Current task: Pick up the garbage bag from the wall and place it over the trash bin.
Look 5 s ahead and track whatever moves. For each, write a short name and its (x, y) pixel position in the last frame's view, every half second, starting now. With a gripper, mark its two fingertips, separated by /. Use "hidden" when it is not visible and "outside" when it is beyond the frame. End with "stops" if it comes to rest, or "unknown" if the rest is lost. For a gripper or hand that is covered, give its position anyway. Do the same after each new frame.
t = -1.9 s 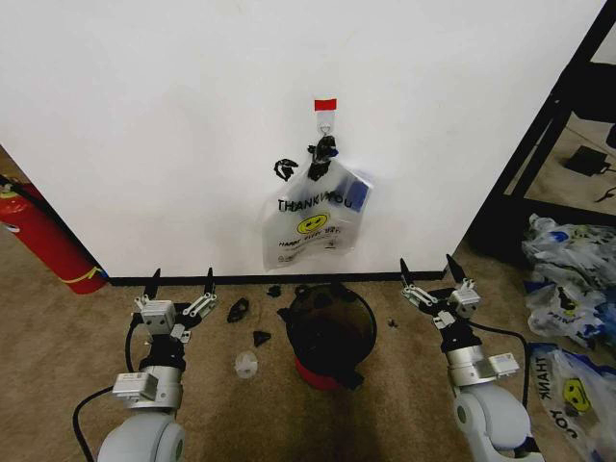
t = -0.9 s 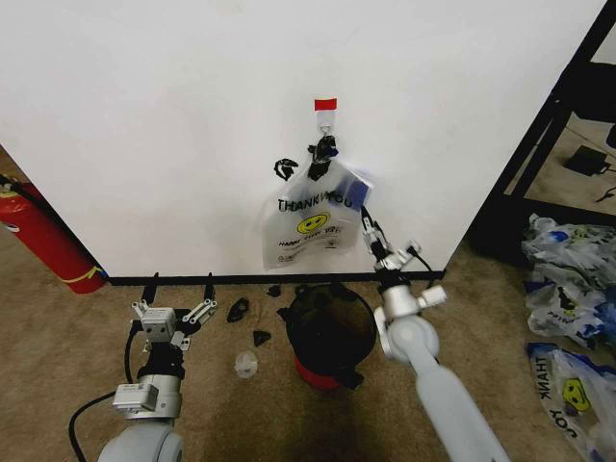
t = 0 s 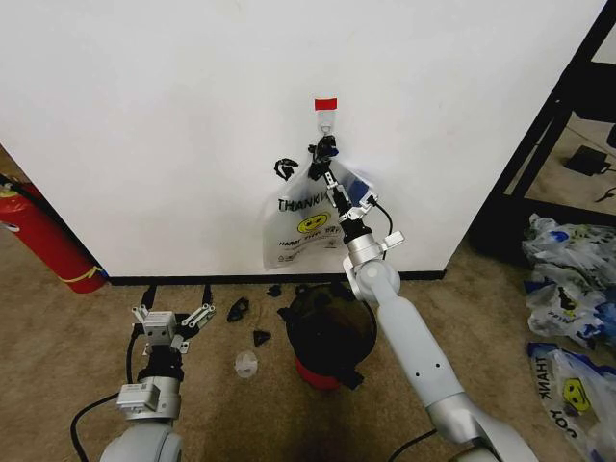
robot's right gripper: (345, 202)/(336, 191) (332, 175)/(325, 163) (325, 174)/(319, 165) (318, 169)/(316, 166) (317, 166)/(317, 166) (323, 169)/(323, 169) (330, 190)/(330, 189) (350, 251)/(350, 251) (375, 290)/(373, 292) (358, 249)/(351, 248) (352, 224)/(351, 211)

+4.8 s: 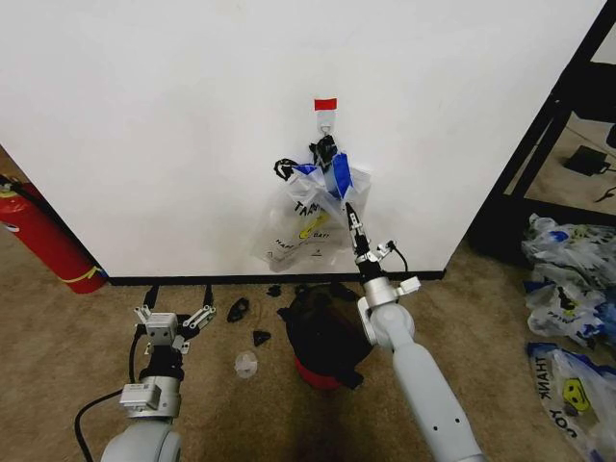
translucent plastic bag with blue handles: (313, 215) (313, 215) (313, 215) (314, 213) (319, 217) (327, 227) (334, 236) (332, 233) (331, 230) (324, 224) (320, 220)
robot's right gripper: (357, 227)/(355, 216) (352, 215)/(351, 200) (344, 218)/(339, 206) (336, 213)/(333, 210) (342, 211)/(342, 211) (350, 248)/(350, 248) (369, 276)/(369, 276) (376, 283)/(376, 283) (370, 262)/(367, 265) (393, 265)/(378, 283) (379, 241)/(354, 265)

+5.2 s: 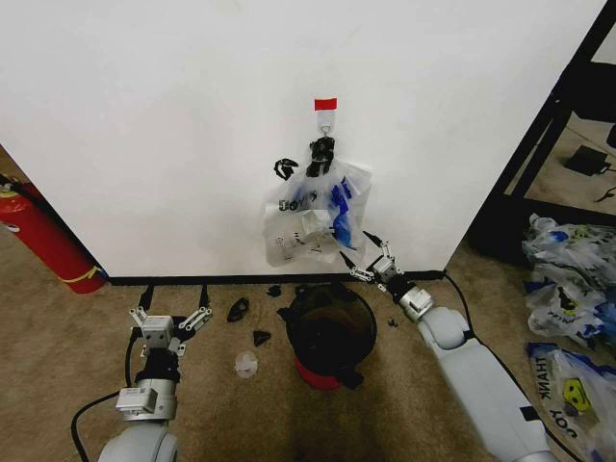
robot's left gripper: (154, 283)/(202, 284) (157, 284)/(204, 284) (161, 286)/(208, 286) (159, 286)/(206, 286) (157, 285)/(204, 285) (158, 283)/(205, 284) (158, 285)/(204, 285) (160, 285)/(206, 285) (161, 284)/(207, 285) (161, 268)/(208, 269) (241, 223)/(282, 240)
robot's right gripper: (369, 236)/(349, 254) (360, 237)/(354, 241) (366, 237)/(361, 241) (362, 236)/(344, 253) (354, 237)/(339, 254) (349, 240)/(337, 254) (341, 242)/(338, 245) (347, 234)/(333, 250) (349, 238)/(347, 240) (353, 229)/(353, 229) (379, 220)/(379, 220)

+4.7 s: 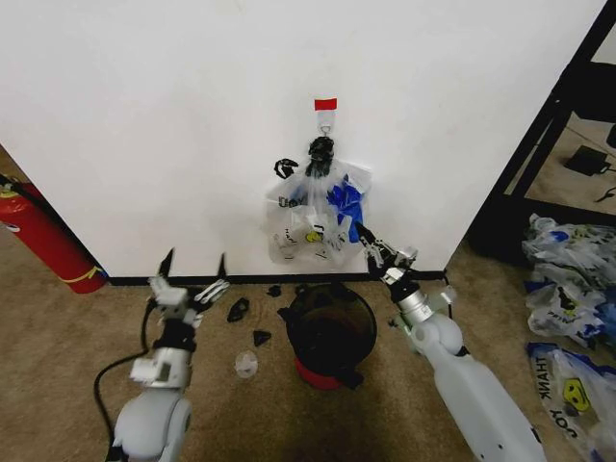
translucent plastic bag with blue handles: (321, 218) (337, 223) (338, 223) (338, 223) (339, 222) (342, 225) (342, 231) (332, 241) (330, 244) (331, 251) (328, 265)
robot's left gripper: (181, 246)/(228, 251) (274, 216)/(312, 235) (317, 209)/(349, 228) (335, 210)/(363, 231) (335, 210)/(348, 220) (333, 211)/(333, 211) (303, 219)/(303, 219) (273, 252)/(274, 252) (258, 254)/(259, 254) (252, 271)/(252, 271) (255, 284)/(255, 284)
robot's right gripper: (361, 224)/(361, 224) (387, 223)/(387, 223) (384, 229)/(384, 229) (385, 231)/(385, 231) (385, 236)/(385, 236) (388, 239)/(388, 239) (395, 246)/(395, 246) (391, 284)/(391, 284) (401, 287)/(401, 287) (392, 300)/(392, 300) (377, 332)/(377, 332)

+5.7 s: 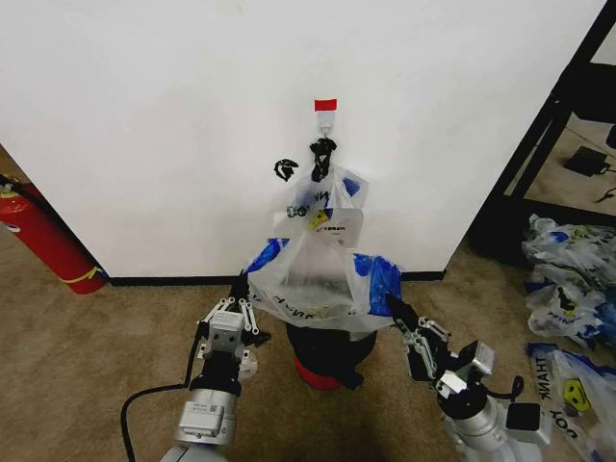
translucent plastic bag with blue handles: (324, 284) (331, 298) (332, 308) (332, 325) (331, 334) (330, 337) (329, 336) stops
robot's left gripper: (243, 273)/(244, 273) (256, 285)/(256, 285) (264, 295)/(264, 295) (275, 323)/(275, 323) (267, 339)/(267, 339) (267, 350)/(267, 350) (264, 355)/(264, 355) (262, 355)/(262, 355) (259, 357)/(259, 358) (256, 353)/(269, 360) (257, 329)/(290, 355)
robot's right gripper: (391, 303)/(390, 303) (394, 296)/(394, 297) (395, 294)/(395, 295) (383, 330)/(383, 331) (400, 353)/(400, 353) (394, 372)/(393, 372) (401, 366)/(401, 366) (402, 351)/(402, 351) (389, 348)/(388, 349) (410, 346)/(397, 355) (414, 318)/(398, 346)

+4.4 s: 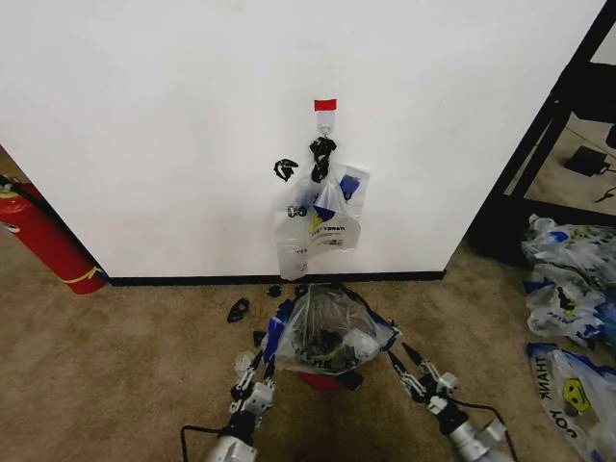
translucent plastic bag with blue handles: (328, 332) (326, 332) (326, 332) (326, 332) (326, 332) (329, 333) (331, 335) (313, 340) (307, 350) (319, 362) (319, 363)
black mesh trash bin with red base: (329, 336) (329, 336) (329, 336) (329, 336) (329, 336) (331, 336) (331, 337) (308, 339) (298, 346) (312, 355) (312, 355)
robot's left gripper: (264, 351)/(273, 356) (243, 348)/(271, 365) (303, 266)/(332, 292) (318, 267)/(340, 293) (318, 274)/(338, 300) (321, 282)/(333, 297) (319, 293)/(323, 297) (285, 303)/(286, 303) (260, 329)/(262, 329) (271, 346)/(275, 346) (255, 325)/(280, 327)
robot's right gripper: (401, 347)/(390, 353) (421, 338)/(405, 363) (414, 295)/(386, 316) (418, 298)/(384, 315) (409, 304)/(376, 322) (411, 313)/(377, 330) (408, 313)/(374, 331) (403, 315)/(371, 333) (411, 312)/(378, 320) (405, 319)/(373, 329) (386, 321)/(362, 333)

